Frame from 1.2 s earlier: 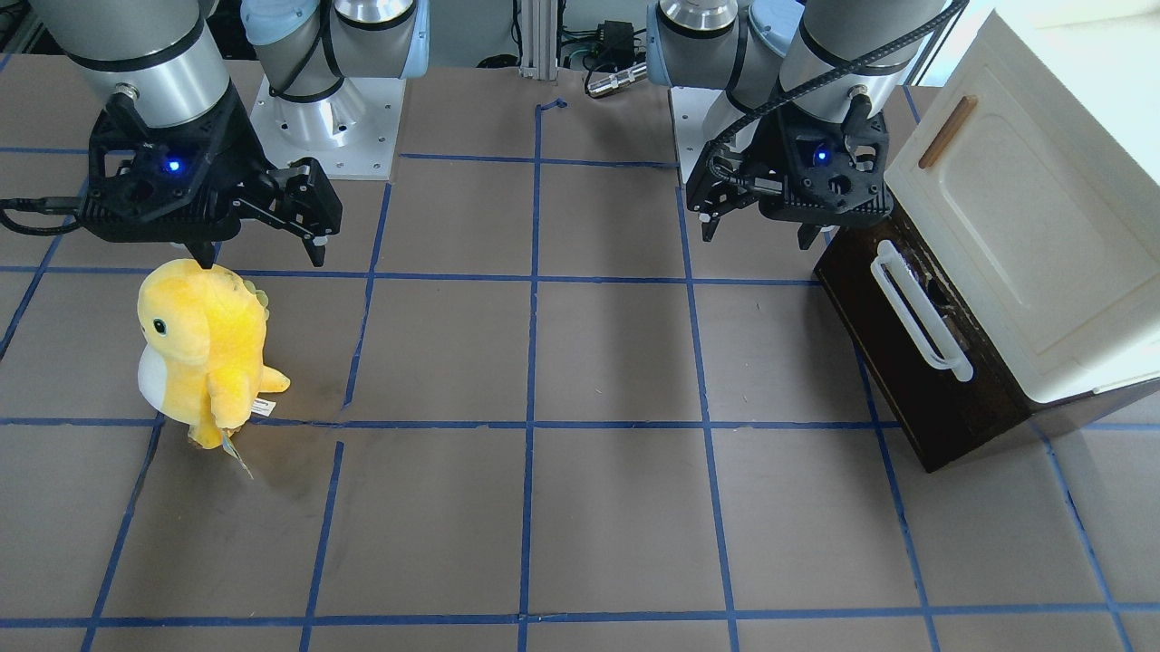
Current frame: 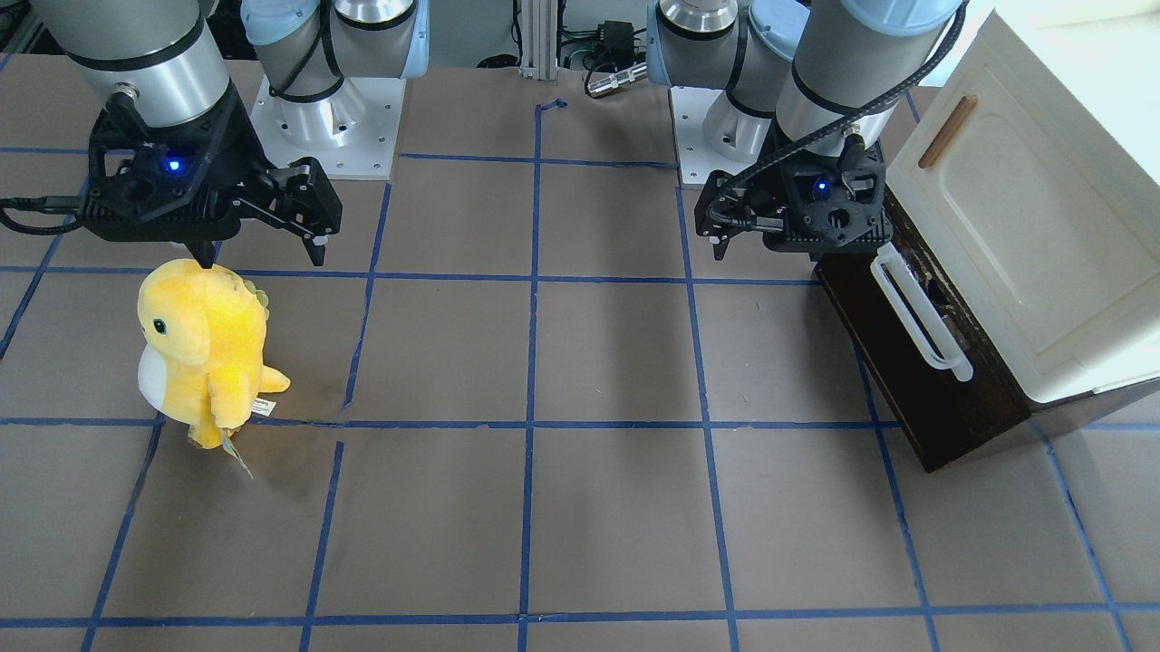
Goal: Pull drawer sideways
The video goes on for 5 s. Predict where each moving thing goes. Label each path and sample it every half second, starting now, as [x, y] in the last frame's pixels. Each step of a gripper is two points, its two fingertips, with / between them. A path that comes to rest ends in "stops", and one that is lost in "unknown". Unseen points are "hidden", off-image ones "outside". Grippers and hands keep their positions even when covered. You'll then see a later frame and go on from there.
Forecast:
right gripper: [718, 259]/[816, 263] [791, 269]/[846, 281] [863, 279]/[877, 299] [886, 288]/[892, 308] [896, 297]/[903, 314] [906, 303]/[913, 319] [914, 303]/[923, 320] [923, 304]/[932, 320] [920, 304]/[929, 321] [911, 308]/[921, 324] [902, 313]/[911, 328]

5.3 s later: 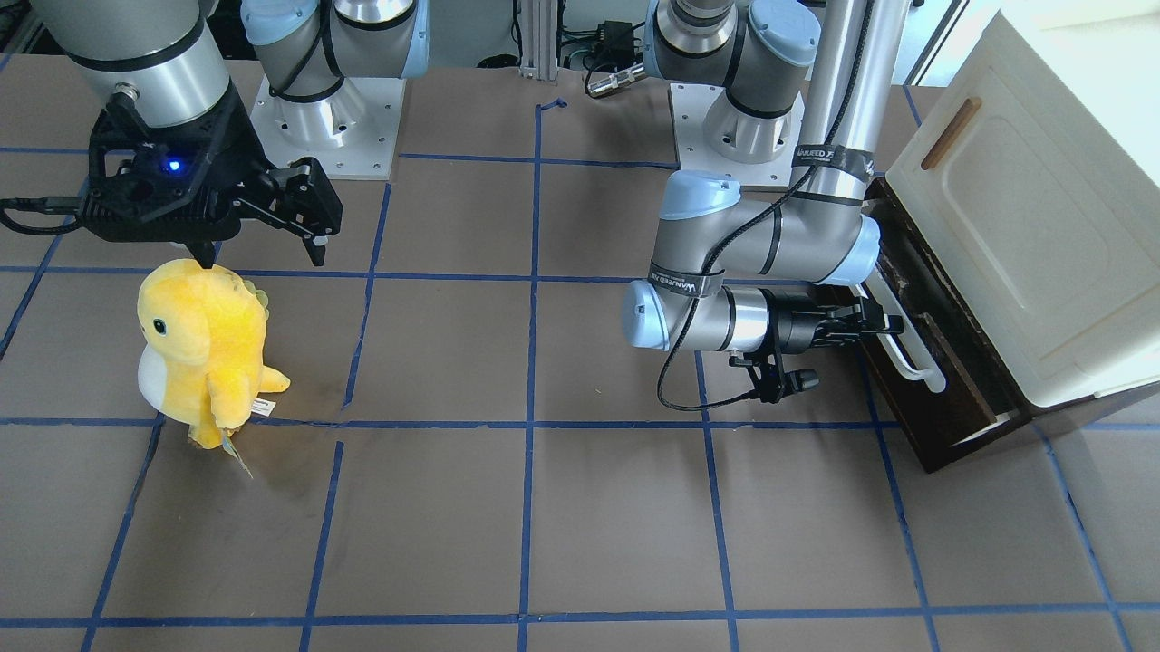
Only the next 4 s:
dark brown drawer with white handle: [973, 312] [962, 313] [951, 315] [939, 317] [927, 319] [915, 321] stops
right gripper: [895, 317]/[904, 331] [884, 318]/[893, 333] [873, 318]/[882, 335] [867, 312]/[877, 329] [861, 305]/[871, 323] [852, 298]/[865, 313] [805, 292]/[842, 259] [759, 270]/[822, 242] [713, 242]/[802, 241]

